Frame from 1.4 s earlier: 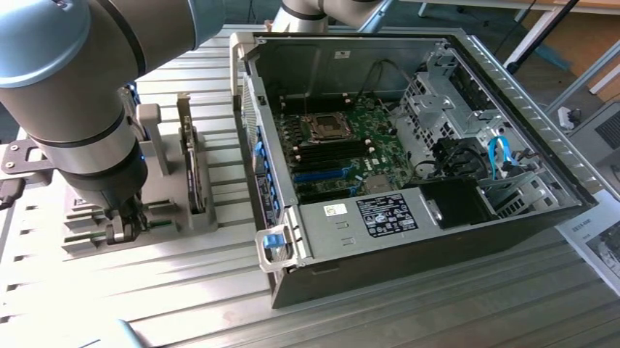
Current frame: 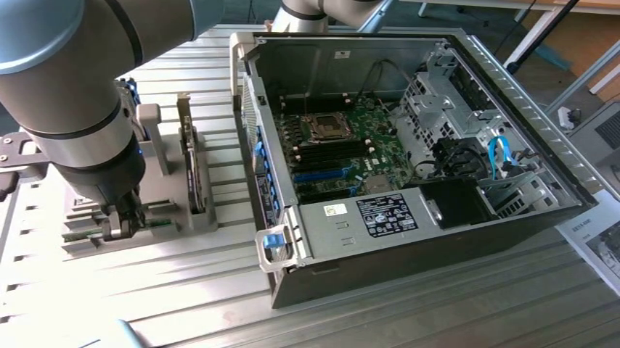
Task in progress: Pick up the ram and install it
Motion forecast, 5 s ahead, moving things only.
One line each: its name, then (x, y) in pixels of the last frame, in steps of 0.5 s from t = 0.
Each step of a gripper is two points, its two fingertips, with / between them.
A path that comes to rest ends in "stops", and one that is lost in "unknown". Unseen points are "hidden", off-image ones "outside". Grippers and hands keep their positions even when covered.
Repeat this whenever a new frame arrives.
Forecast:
green RAM stick: (117, 230) (115, 228) (112, 223) (108, 217) (104, 210) (99, 205) (94, 199) (87, 189) (80, 182) (73, 175) (67, 169)
gripper: (118, 236)/(118, 237) (116, 233)/(116, 234) (113, 228)/(112, 229) (109, 222)/(109, 223) (104, 214)/(103, 215) (98, 206)/(98, 207) (94, 200)/(93, 201) (87, 190)/(87, 191) (82, 182)/(82, 183) (78, 175)/(77, 176) (72, 167)/(71, 168)

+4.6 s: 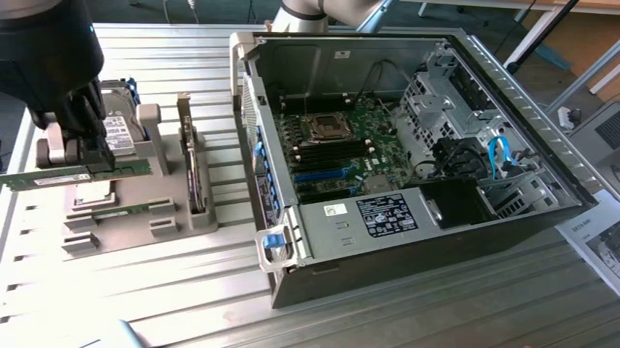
green RAM stick: (72, 174) (66, 168) (61, 161) (55, 154) (55, 151) (55, 148) (54, 146) (63, 143) (84, 142) (106, 140) (131, 139)
gripper: (76, 173)/(76, 174) (71, 165)/(70, 166) (65, 156)/(64, 157) (60, 148)/(59, 149) (54, 139)/(53, 140) (53, 138)/(52, 139) (54, 138)/(53, 139) (61, 139)/(60, 140) (75, 140)/(74, 141) (90, 141)/(89, 142) (112, 142)/(111, 144)

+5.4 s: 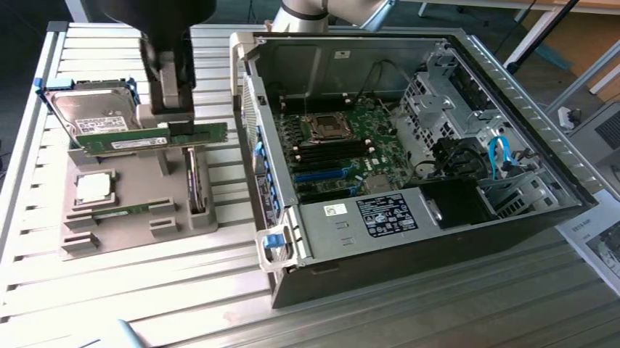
green RAM stick: (152, 138) (188, 138) (214, 137) (232, 136) (259, 136) (281, 136) (301, 135) (319, 135) (338, 134) (354, 133) (361, 133)
gripper: (131, 144)/(131, 145) (154, 146)/(153, 147) (182, 148)/(181, 149) (198, 150)/(198, 151) (220, 152)/(220, 154) (241, 155)/(241, 156) (261, 157)/(261, 158) (284, 159)/(284, 160) (306, 161)/(306, 162) (328, 163)/(328, 164) (338, 163)/(338, 165)

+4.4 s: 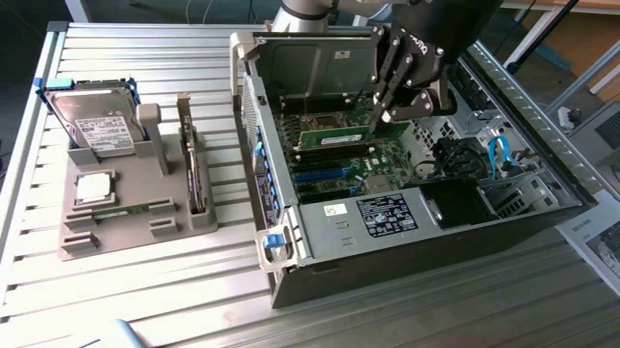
green RAM stick: (353, 133) (360, 133) (364, 133) (364, 132) (367, 129) (372, 126) (383, 125) (393, 124) (400, 123) (406, 122) (412, 121)
gripper: (325, 163)/(325, 164) (337, 163)/(338, 165) (340, 163)/(340, 164) (340, 161)/(340, 163) (340, 158)/(340, 160) (350, 158)/(350, 159) (364, 158)/(364, 159) (375, 159)/(375, 160) (391, 159)/(391, 160) (404, 159)/(405, 160) (405, 158)/(405, 160)

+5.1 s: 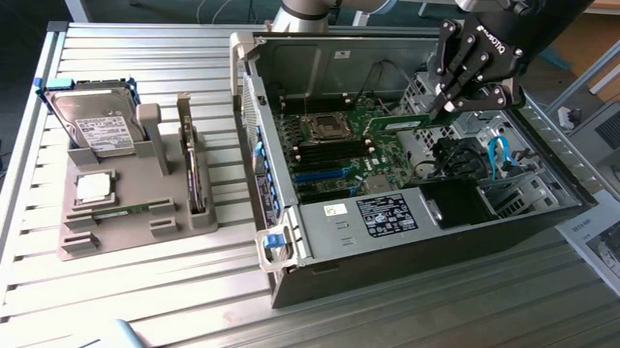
green RAM stick: (413, 121) (409, 115) (405, 109) (401, 103) (397, 108) (393, 110) (390, 110) (389, 110) (387, 110) (383, 111) (382, 114)
gripper: (404, 157)/(404, 159) (401, 150)/(402, 151) (399, 143)/(399, 144) (396, 140)/(396, 141) (394, 144)/(394, 145) (391, 147)/(392, 148) (387, 147)/(387, 148) (385, 147)/(385, 148) (383, 146)/(383, 148) (379, 147)/(379, 148) (378, 150)/(378, 151)

